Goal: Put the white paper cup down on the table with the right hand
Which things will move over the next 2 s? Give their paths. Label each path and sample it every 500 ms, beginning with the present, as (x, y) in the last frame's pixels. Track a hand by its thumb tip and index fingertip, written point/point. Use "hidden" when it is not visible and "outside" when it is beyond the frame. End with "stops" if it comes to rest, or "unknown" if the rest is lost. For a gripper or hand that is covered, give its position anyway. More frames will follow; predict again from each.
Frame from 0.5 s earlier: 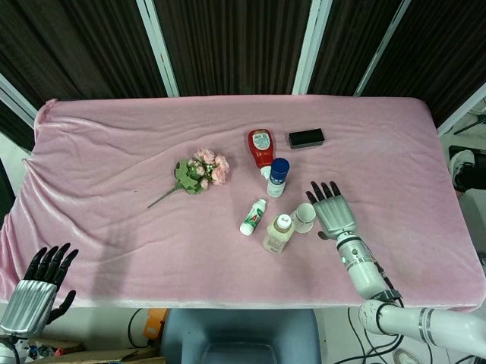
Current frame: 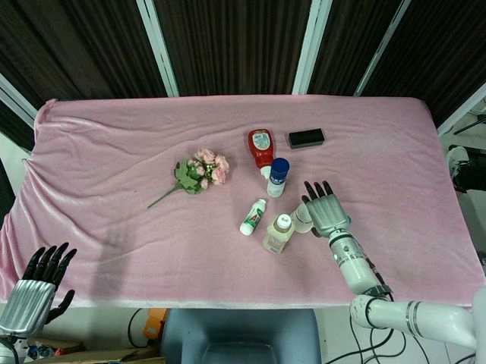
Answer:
white paper cup: (303, 218) (306, 217) (348, 220) stops
right robot hand: (313, 227)/(303, 196) (315, 222)/(309, 197) (357, 225)/(351, 198) (368, 236)/(363, 199) (383, 253)/(381, 202)

